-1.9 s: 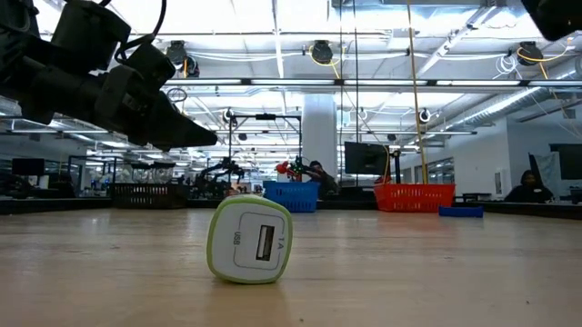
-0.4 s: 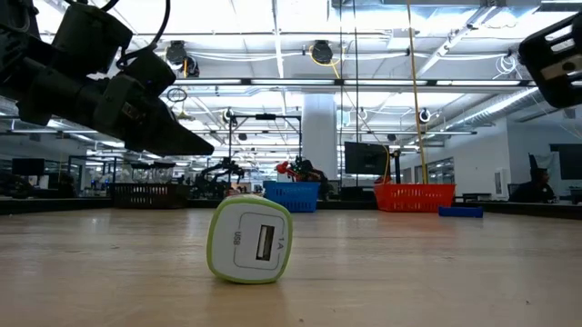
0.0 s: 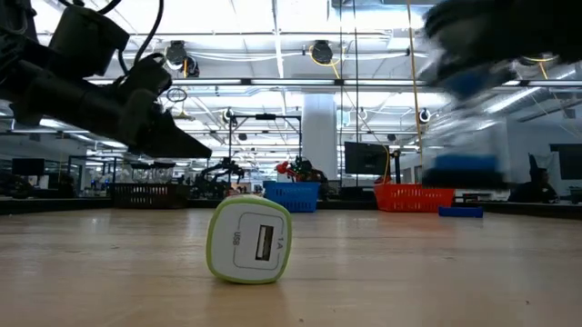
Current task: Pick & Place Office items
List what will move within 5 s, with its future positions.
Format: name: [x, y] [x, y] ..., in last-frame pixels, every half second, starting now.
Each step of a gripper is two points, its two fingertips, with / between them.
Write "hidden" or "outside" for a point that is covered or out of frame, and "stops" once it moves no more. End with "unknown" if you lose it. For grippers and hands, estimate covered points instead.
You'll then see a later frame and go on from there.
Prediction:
hourglass with blue sand: [466, 114] [268, 123] [208, 157] [211, 181] [213, 183] [213, 183] [213, 183] [208, 180] [200, 177] [174, 145] [142, 151]
robot's left gripper: [212, 152]/[213, 152] [189, 140]/[189, 139] [166, 132]/[168, 132] [171, 128]/[172, 128] [176, 130]/[177, 130] [176, 130]/[177, 129] [200, 121]/[201, 119] [215, 131]/[229, 127] [218, 164]/[232, 166] [182, 133]/[194, 135] [126, 137]/[143, 141]
robot's right gripper: [484, 41]/[437, 71] [259, 97]/[265, 105] [195, 140]/[204, 146] [200, 166]/[208, 168] [199, 165]/[211, 167] [224, 99]/[236, 108] [316, 119]/[317, 120] [360, 88]/[359, 89] stops

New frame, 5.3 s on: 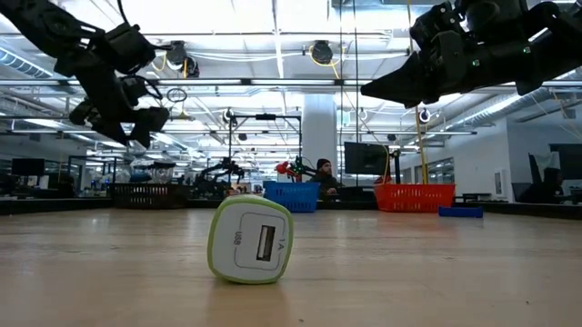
hourglass with blue sand: [125, 166] [124, 179] stops
robot's left gripper: [131, 143]/[149, 145] [137, 161]/[154, 163] [133, 163]/[160, 168] [139, 137]/[160, 139] [186, 128]/[187, 127] [189, 115]/[189, 115] [176, 114]/[176, 114] [123, 118]/[123, 118] [122, 152]/[122, 152] [141, 137]/[141, 137] [227, 132]/[228, 132]
robot's right gripper: [360, 88]/[360, 89] [360, 88]/[360, 89] [360, 88]/[360, 89] [360, 89]/[360, 89] [360, 88]/[360, 89] [361, 91]/[361, 91] [359, 113]/[359, 113] [359, 110]/[359, 110] [359, 110]/[359, 110] [396, 145]/[396, 145] [449, 176]/[453, 174]

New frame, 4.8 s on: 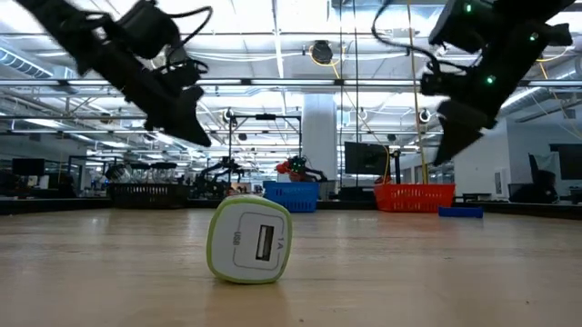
small flat blue box: [460, 212] [460, 212] [465, 208] [467, 207] [455, 199] [454, 206] [393, 167] [335, 154] [302, 175] [302, 183] [302, 183]
robot's left gripper: [208, 144]/[208, 144] [228, 139]/[228, 139] [228, 144]/[228, 144] [228, 145]/[228, 145] [221, 161]/[222, 160] [221, 159]/[221, 159] [220, 158]/[221, 157] [216, 155]/[216, 155] [214, 159]/[214, 159] stops
robot's right gripper: [431, 164]/[432, 164] [456, 197]/[464, 192] [455, 216]/[462, 213] [457, 220]/[462, 219] [438, 205]/[440, 205] [443, 207]/[453, 208] [418, 185]/[420, 186] [317, 156]/[319, 158] [297, 174]/[300, 176] [293, 157]/[303, 162] [307, 137]/[307, 138]

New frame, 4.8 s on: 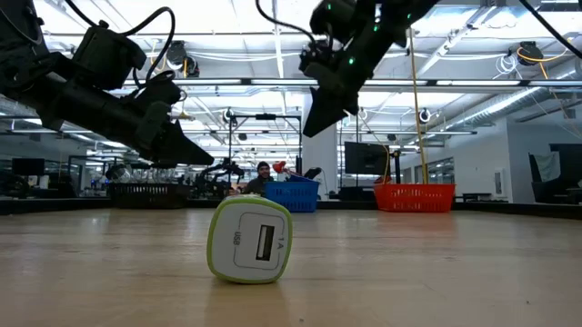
white and green USB charger: [249, 239] [249, 239] [249, 239] [245, 240] [239, 240] [261, 217] [303, 190] [328, 190] [328, 201] [328, 209] [328, 209]
robot's left gripper: [213, 161]/[214, 160] [209, 156]/[209, 156] [213, 152]/[202, 150] [265, 128]/[183, 114] [290, 227]/[176, 246] [258, 234]/[213, 239] [310, 180]/[308, 181] [323, 202]/[326, 203] [318, 194]/[320, 197] [254, 156]/[252, 155] [203, 128]/[203, 128]
robot's right gripper: [304, 135]/[307, 137] [329, 151]/[329, 151] [356, 194]/[355, 194] [370, 182]/[370, 182] [371, 180]/[370, 180] [374, 180]/[374, 180] [385, 175]/[384, 175] [381, 167]/[380, 167] [374, 166]/[374, 166] [343, 152]/[343, 153] [331, 153]/[338, 157]

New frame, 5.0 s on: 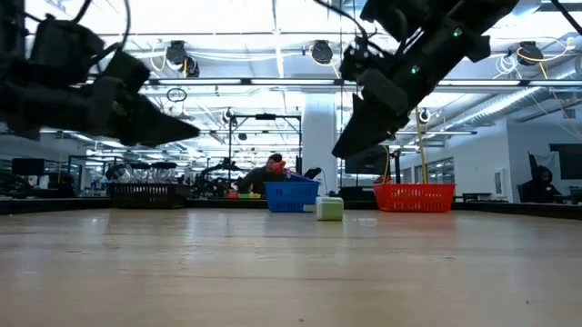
white and green USB charger: [328, 209] [328, 209] [328, 209] [328, 209] [342, 185] [374, 161] [388, 178] hidden hidden hidden hidden
robot's left gripper: [203, 128]/[203, 128] [178, 123]/[178, 123] [159, 116]/[159, 116] [154, 100]/[154, 100] [156, 105]/[156, 104] stops
robot's right gripper: [331, 153]/[338, 157] [330, 173]/[334, 173] [321, 165]/[325, 169] [321, 222]/[322, 217] [322, 205]/[324, 204] [374, 159]/[383, 159] [378, 186]/[388, 186] [382, 183]/[397, 184] [392, 177]/[393, 176] [388, 190]/[388, 190] [384, 187]/[384, 187]

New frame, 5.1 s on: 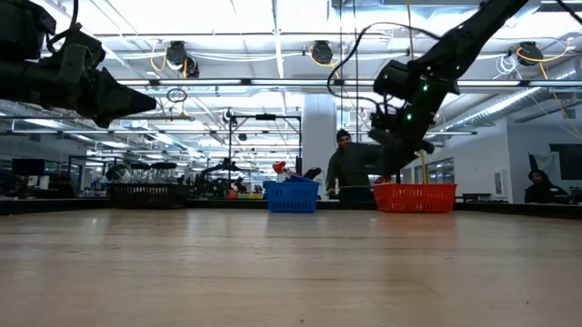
robot's right gripper: [383, 181]/[384, 181] [364, 117]/[364, 117] [417, 101]/[417, 101] [438, 84]/[438, 84] [439, 102]/[439, 102] [439, 103]/[439, 103] [437, 115]/[437, 115] [438, 125]/[438, 125] stops

